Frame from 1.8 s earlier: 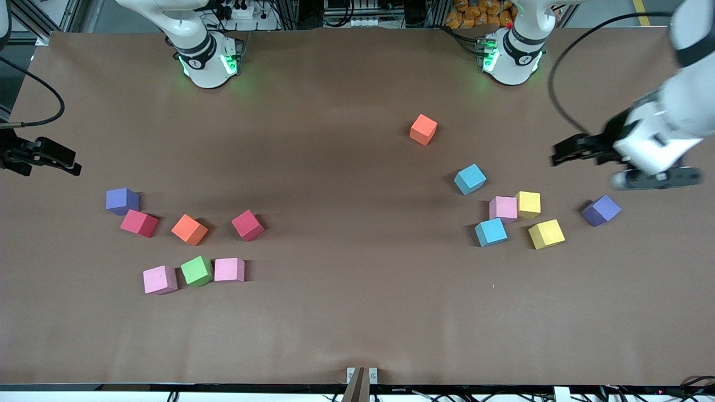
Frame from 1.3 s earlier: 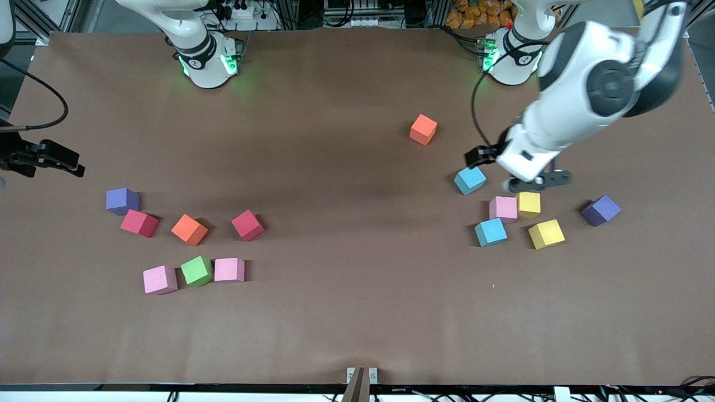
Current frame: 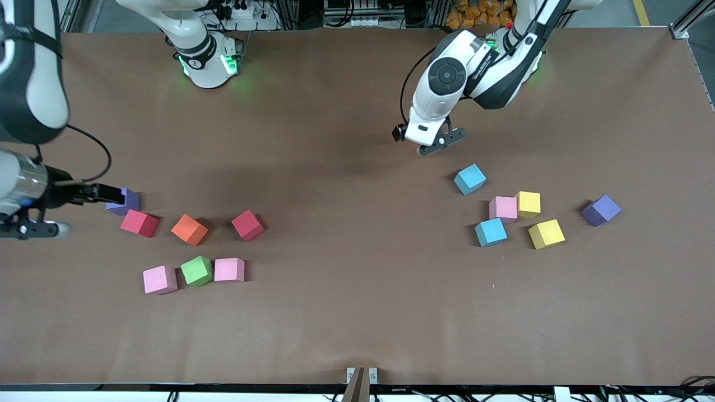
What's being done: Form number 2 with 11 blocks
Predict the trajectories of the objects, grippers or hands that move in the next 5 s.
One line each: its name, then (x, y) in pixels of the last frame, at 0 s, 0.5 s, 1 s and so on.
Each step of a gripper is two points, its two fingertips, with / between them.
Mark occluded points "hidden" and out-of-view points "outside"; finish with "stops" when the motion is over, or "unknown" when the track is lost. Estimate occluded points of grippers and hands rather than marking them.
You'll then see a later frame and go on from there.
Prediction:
orange cube: hidden hidden hidden (422, 130) (417, 131) (412, 133) (380, 130) (348, 126) (334, 130) (331, 123) (331, 120)
orange cube: (189, 230) (189, 230) (189, 230) (189, 230) (190, 231) (191, 231) (192, 233) (192, 235) (190, 229) (191, 219) (202, 208)
robot's left gripper: (402, 138)/(429, 126) (409, 143)/(427, 123) (417, 141)/(433, 120) (417, 142)/(432, 121) (415, 138)/(428, 120) (408, 136)/(418, 123) (372, 130)/(379, 116) (341, 127)/(344, 112) (331, 136)/(332, 121) (328, 129)/(328, 114) (328, 126)/(328, 111)
robot's right gripper: (86, 202)/(123, 201) (115, 223)/(149, 213) (154, 232)/(181, 211) (165, 238)/(188, 215) (170, 239)/(192, 217) (174, 242)/(196, 221) (180, 241)/(197, 223) (185, 241)/(197, 227) (180, 236)/(192, 220) (179, 226)/(191, 210) (192, 216)/(203, 198)

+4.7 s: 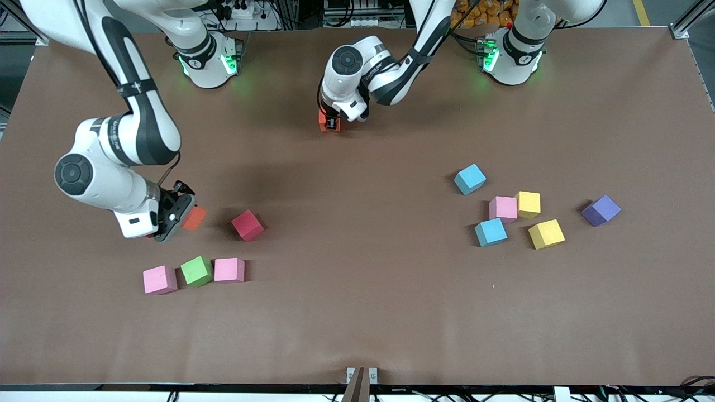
orange cube: (191, 216) (212, 202) (243, 182) (262, 169) (270, 167) (286, 158) (296, 148) (299, 138) (303, 128) (306, 125) (308, 123)
robot's left gripper: (327, 125)/(327, 111) (328, 127)/(328, 110) (326, 136)/(329, 111) (332, 125)/(337, 100) (371, 139)/(383, 114) (419, 175)/(441, 155) (480, 196)/(511, 183) (545, 188)/(586, 184) (576, 156)/(622, 156) (579, 145)/(626, 143) (580, 142)/(626, 140)
robot's right gripper: (181, 223)/(193, 206) (204, 209)/(215, 191) (234, 195)/(244, 177) (261, 179)/(269, 162) (262, 175)/(270, 157) (284, 163)/(289, 145) (294, 154)/(298, 137) (298, 143)/(300, 126) (303, 132)/(304, 117) (306, 126)/(307, 111) (309, 125)/(310, 110)

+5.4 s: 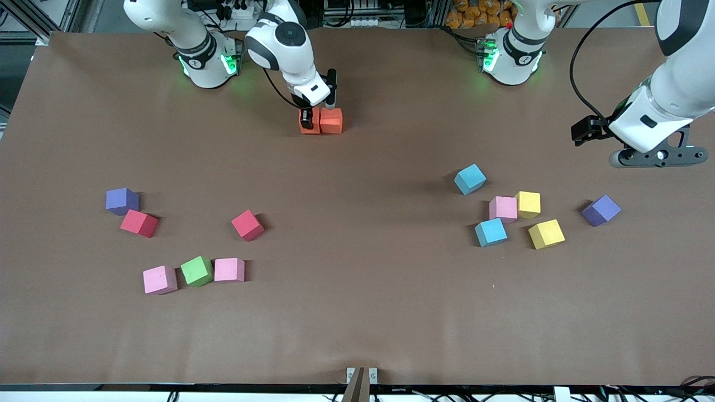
robot's left gripper: (577, 143)/(623, 141) (575, 144)/(620, 142) (573, 144)/(618, 143) (572, 145)/(617, 144) (549, 156)/(590, 154) (502, 166)/(536, 157) (491, 167)/(521, 155) (473, 175)/(499, 161) (463, 179)/(487, 165) (459, 184)/(482, 170) (458, 183)/(472, 173)
robot's right gripper: (310, 128)/(311, 113) (311, 127)/(312, 113) (312, 125)/(314, 111) (312, 126)/(314, 113) (312, 127)/(314, 113) (310, 129)/(315, 111) (312, 131)/(317, 109) (312, 125)/(317, 103) (302, 118)/(310, 94) (272, 139)/(287, 115) (235, 172)/(258, 151)

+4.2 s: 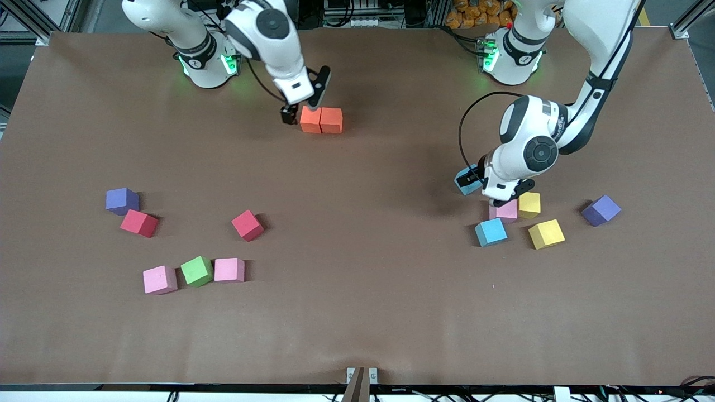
light blue cube: (470, 179) (469, 179) (452, 175) (410, 146) (381, 119) (376, 117) (369, 115) (363, 117) (356, 121) stops
robot's left gripper: (462, 180)/(486, 166) (458, 184)/(479, 172) (447, 180)/(460, 168) (401, 153)/(412, 139) (374, 127)/(380, 111) (370, 123)/(373, 106) (363, 125)/(365, 108) (357, 126)/(358, 110) (350, 130)/(351, 114) stops
robot's right gripper: (293, 123)/(303, 98) (261, 150)/(279, 125) (223, 184)/(248, 164) (221, 200)/(248, 183) (226, 216)/(253, 199) (230, 230)/(257, 214) (231, 232)/(258, 216) (233, 233)/(260, 217) (236, 233)/(262, 218) (240, 233)/(261, 221) (243, 233)/(260, 223)

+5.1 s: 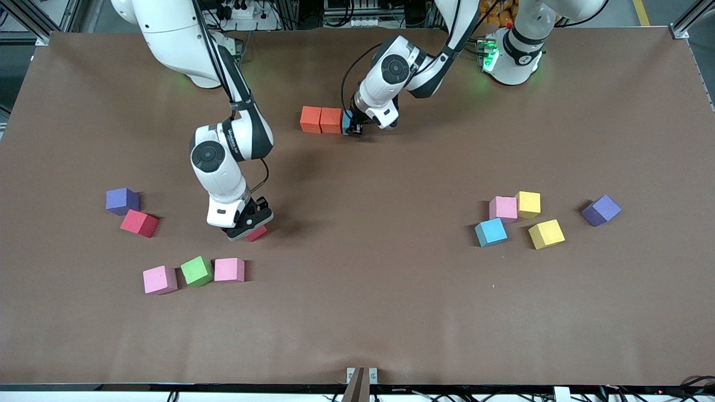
red cube: (251, 227) (254, 228) (264, 225) (287, 208) (311, 189) (335, 171) (346, 151) (350, 142) stops
robot's left gripper: (348, 132)/(348, 116) (347, 131)/(348, 114) (345, 137)/(346, 112) (347, 132)/(352, 106) (375, 142)/(386, 115) (422, 170)/(441, 148) (449, 180)/(474, 164) (461, 191)/(489, 177) (470, 201)/(499, 185) stops
robot's right gripper: (244, 233)/(260, 224) (246, 234)/(262, 225) (255, 231)/(270, 222) (277, 221)/(294, 213) (303, 203)/(320, 197) (326, 173)/(343, 170) (339, 151)/(355, 150) (339, 144)/(356, 144) (346, 139)/(362, 139) stops

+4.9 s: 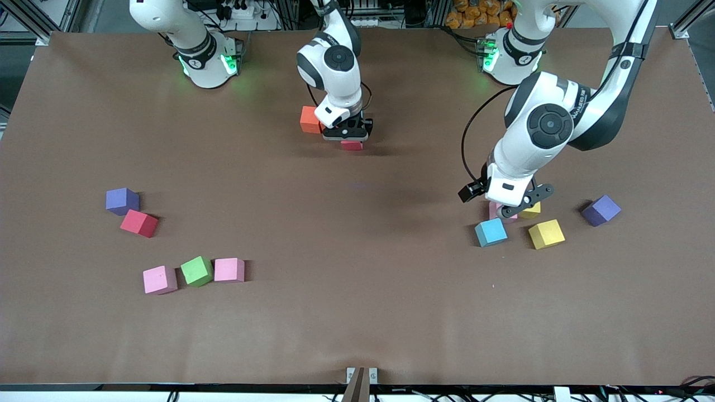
light blue cube: (490, 232) (490, 232) (490, 232) (490, 232) (490, 232) (490, 232) (490, 232) (475, 227) (456, 220) (436, 213) (408, 200)
robot's left gripper: (467, 199)/(495, 183) (467, 199)/(496, 184) (482, 206)/(513, 192) (498, 215)/(530, 205) (497, 228)/(529, 219) (484, 241)/(514, 234) (479, 242)/(507, 236) (481, 238)/(498, 234) (460, 233)/(479, 234) (417, 214)/(435, 219) (401, 201)/(418, 209)
robot's right gripper: (344, 140)/(360, 140) (342, 140)/(359, 140) (340, 140)/(358, 141) (332, 140)/(359, 142) (329, 139)/(357, 141) (304, 152)/(335, 153) (271, 183)/(303, 177) (241, 208)/(271, 195) (225, 224)/(251, 204) (226, 249)/(242, 221) (222, 271)/(234, 241)

